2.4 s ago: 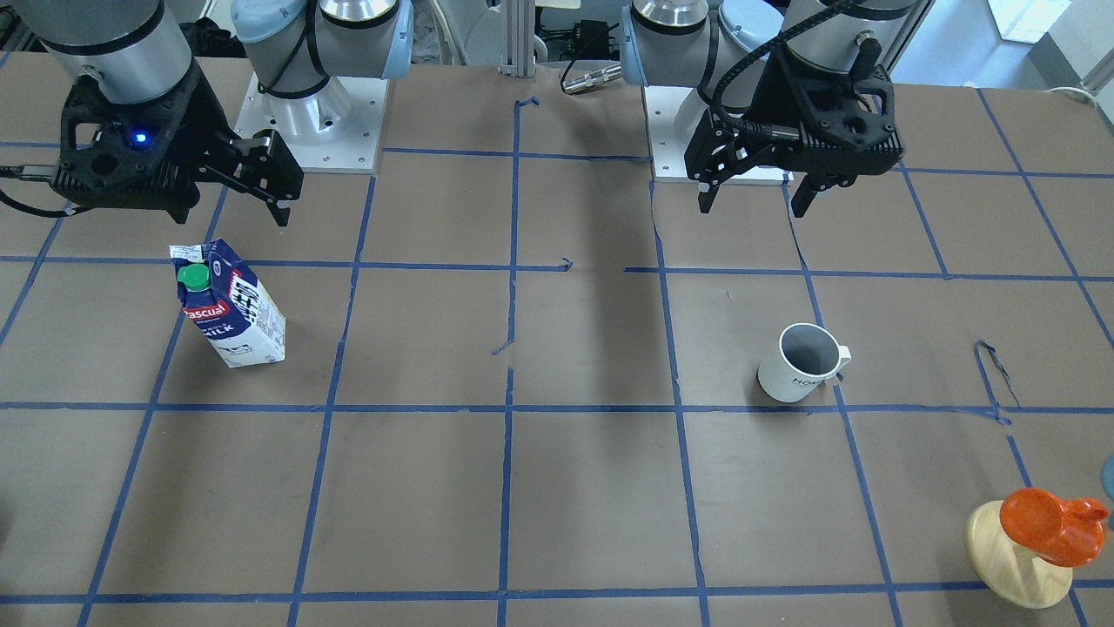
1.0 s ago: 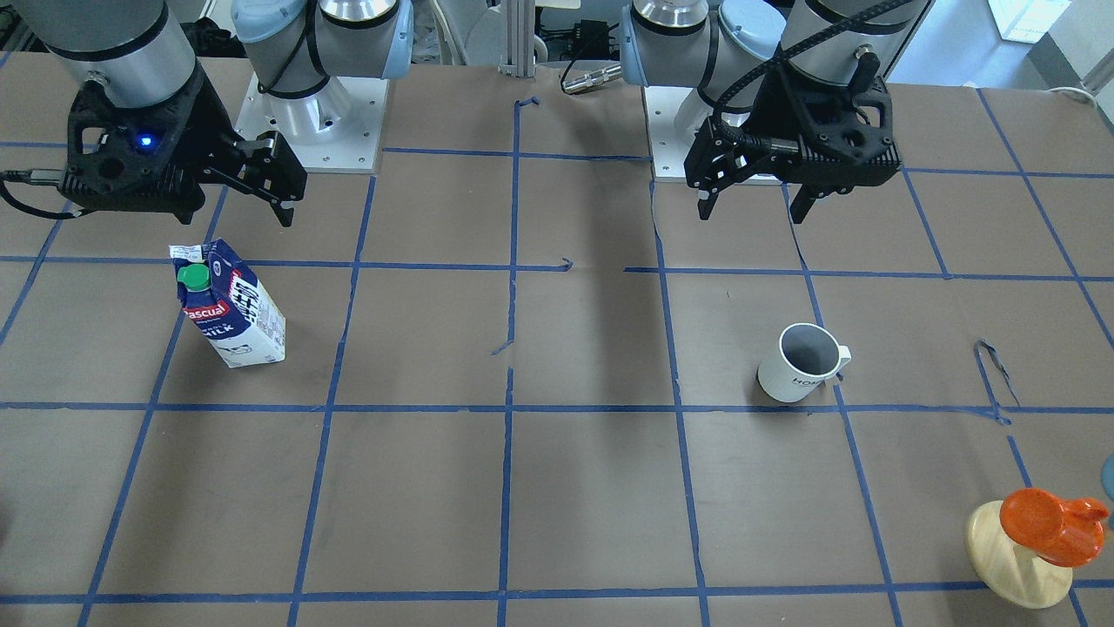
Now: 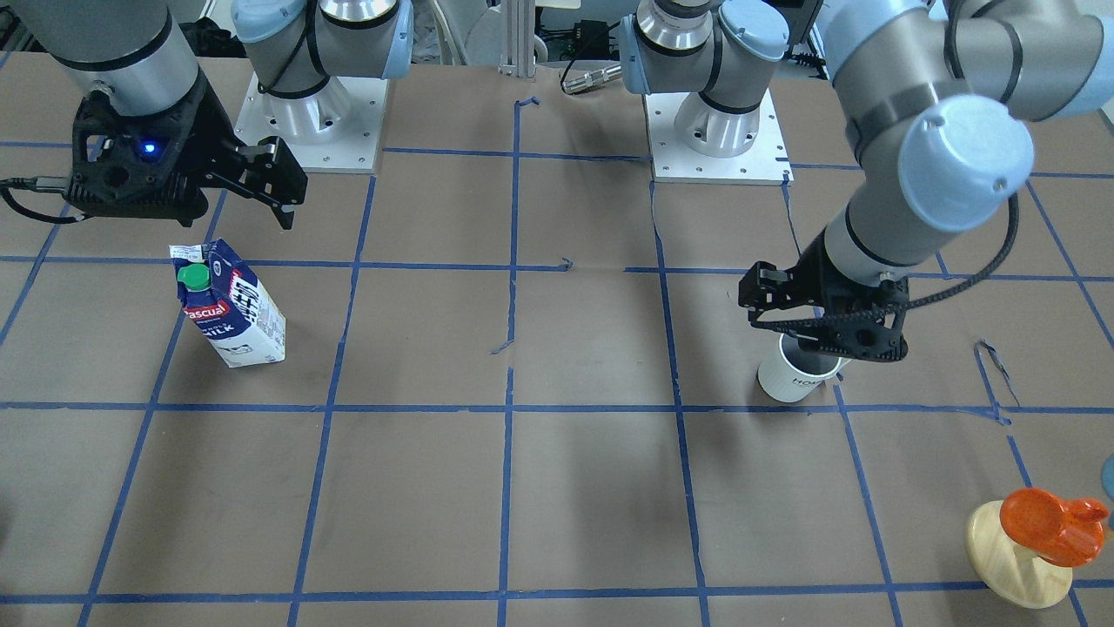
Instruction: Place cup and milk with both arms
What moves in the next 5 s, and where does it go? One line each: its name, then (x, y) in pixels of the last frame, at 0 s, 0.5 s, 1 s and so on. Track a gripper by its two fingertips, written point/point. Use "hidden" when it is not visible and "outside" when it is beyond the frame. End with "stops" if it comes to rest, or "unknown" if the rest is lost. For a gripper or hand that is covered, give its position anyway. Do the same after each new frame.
white mug: (801, 362) (801, 362) (801, 362) (792, 362) (728, 360) (665, 357) (603, 328) (542, 295) (515, 280) stops
robot's left gripper: (819, 320)/(750, 312) (840, 357)/(785, 345) (816, 358)/(767, 347) (799, 358)/(766, 352) (768, 358)/(765, 358) (667, 352)/(664, 352) (531, 303)/(527, 304) (484, 271)/(481, 271) (487, 271)/(483, 271) (504, 268)/(466, 271) (550, 267)/(478, 269)
robot's right gripper: (285, 224)/(195, 221) (237, 233)/(147, 233) (213, 257)/(125, 263) (216, 259)/(134, 268) (226, 257)/(148, 267) (222, 266)/(146, 278) (220, 270)/(148, 285) (223, 274)/(153, 289) (219, 280)/(168, 291) (209, 284)/(178, 290) (226, 283)/(194, 288)

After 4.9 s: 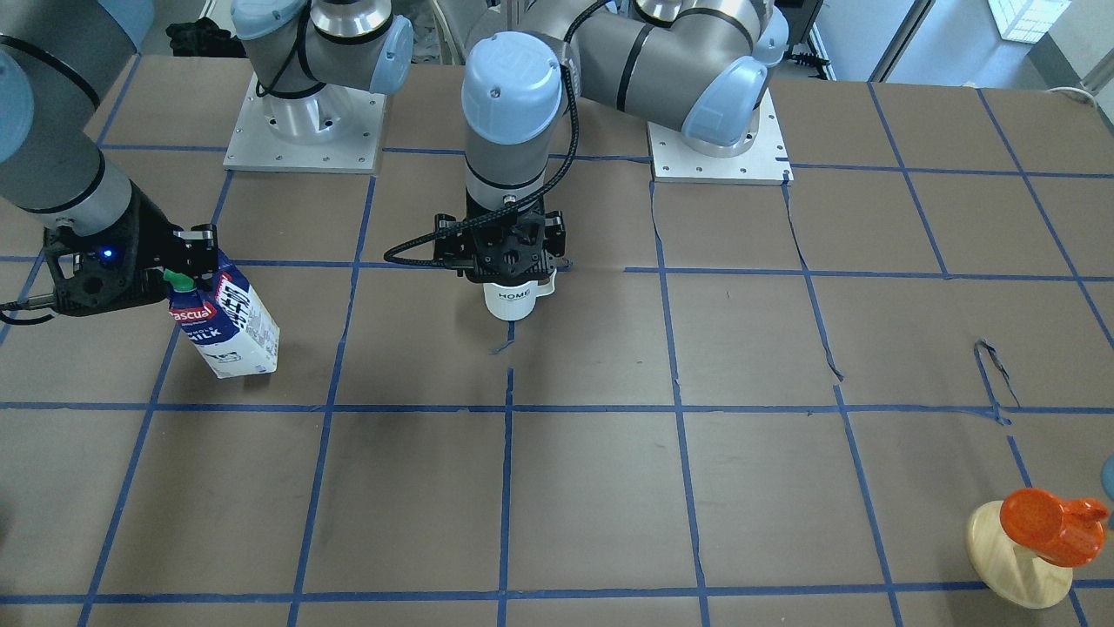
blue and white milk carton: (223, 315) (316, 308) (363, 296) (403, 284) (442, 272) (445, 273) stops
robot's left gripper: (532, 267)/(464, 271) (632, 250)/(555, 247) (740, 222)/(658, 222) (757, 214)/(675, 213) (776, 219)/(690, 214) (778, 220)/(692, 214) (776, 220)/(690, 214) (763, 222)/(679, 218) stops
robot's right gripper: (211, 284)/(180, 290) (305, 277)/(274, 278) (399, 254)/(370, 254) (436, 240)/(408, 241) (444, 246)/(416, 247) (449, 248)/(422, 249) (452, 247)/(425, 248) (455, 249)/(420, 250) (455, 246)/(383, 247) (369, 235)/(286, 228) (294, 223)/(206, 211)

